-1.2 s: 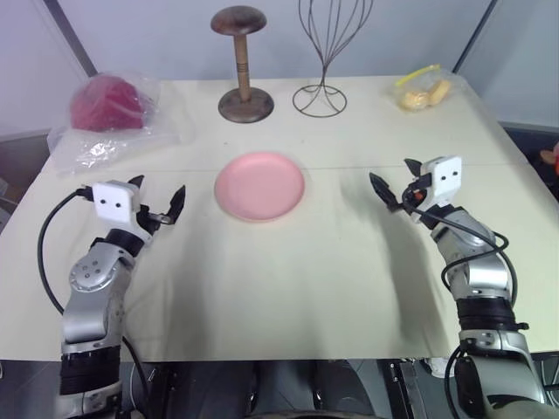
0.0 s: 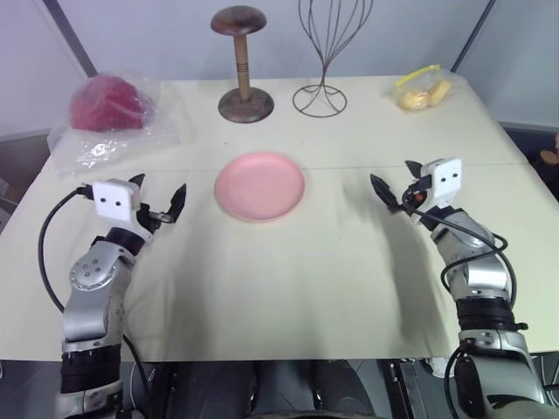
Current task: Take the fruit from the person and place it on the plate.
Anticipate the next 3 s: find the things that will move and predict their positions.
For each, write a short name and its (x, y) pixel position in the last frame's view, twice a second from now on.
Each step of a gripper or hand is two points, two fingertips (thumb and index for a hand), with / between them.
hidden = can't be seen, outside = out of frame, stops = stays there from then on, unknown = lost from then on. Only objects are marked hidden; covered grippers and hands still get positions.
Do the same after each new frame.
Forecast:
orange-red toy fruit: hidden (498, 126) (423, 92) (407, 87) (413, 90) (414, 93) (410, 95)
left gripper: (144, 174)/(185, 183) (158, 157)/(197, 174) (176, 135)/(211, 163) (216, 148)/(239, 185) (228, 154)/(249, 189) (225, 155)/(248, 189) (219, 156)/(243, 190)
right gripper: (370, 174)/(405, 161) (370, 174)/(405, 161) (370, 174)/(404, 161) (380, 144)/(419, 133) (391, 109)/(434, 98) (393, 105)/(431, 90) (390, 110)/(425, 95)
person's hand: outside outside (428, 73)/(397, 74) (428, 74)/(398, 75) (433, 75)/(405, 80) (449, 64)/(420, 66) (467, 46)/(436, 38)

